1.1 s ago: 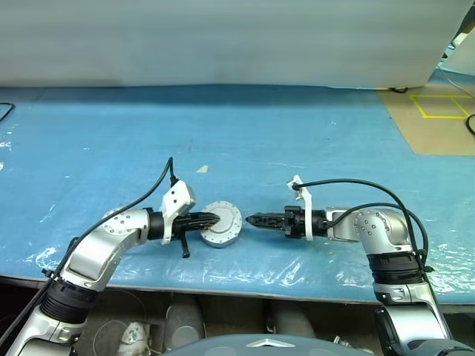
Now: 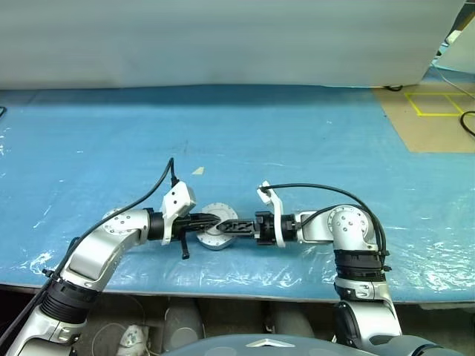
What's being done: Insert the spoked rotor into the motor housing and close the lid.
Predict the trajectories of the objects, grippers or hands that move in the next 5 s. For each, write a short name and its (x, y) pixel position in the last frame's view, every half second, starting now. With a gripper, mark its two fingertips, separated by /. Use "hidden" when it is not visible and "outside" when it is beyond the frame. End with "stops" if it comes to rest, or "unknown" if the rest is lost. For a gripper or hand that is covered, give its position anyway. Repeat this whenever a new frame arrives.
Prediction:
round silver motor housing: (217, 226) (209, 227) (205, 223) (213, 197) (218, 155) (212, 141) (205, 147) (196, 156) (194, 152) (176, 153) (146, 159)
left gripper: (221, 219)/(217, 222) (215, 206)/(211, 210) (206, 184)/(203, 189) (186, 166)/(184, 173) (176, 152)/(175, 161) (181, 144)/(180, 152) (189, 142)/(187, 152) (198, 142)/(195, 152) (198, 136)/(196, 147) (178, 137)/(178, 147) (146, 144)/(148, 153)
right gripper: (216, 227)/(220, 229) (220, 236)/(223, 239) (218, 231)/(221, 234) (223, 205)/(226, 210) (225, 166)/(228, 172) (220, 153)/(223, 160) (213, 159)/(216, 166) (204, 169)/(208, 175) (203, 163)/(208, 172) (205, 152)/(210, 161) (208, 140)/(212, 148)

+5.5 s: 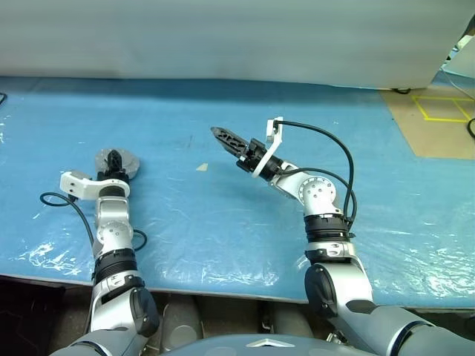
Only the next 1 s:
round silver motor housing: (117, 165) (111, 169) (108, 171)
left gripper: (114, 151)/(117, 159) (102, 151)/(109, 160) (83, 140)/(103, 136)
right gripper: (211, 128)/(215, 135) (207, 130)/(211, 137) (208, 141)/(210, 147)

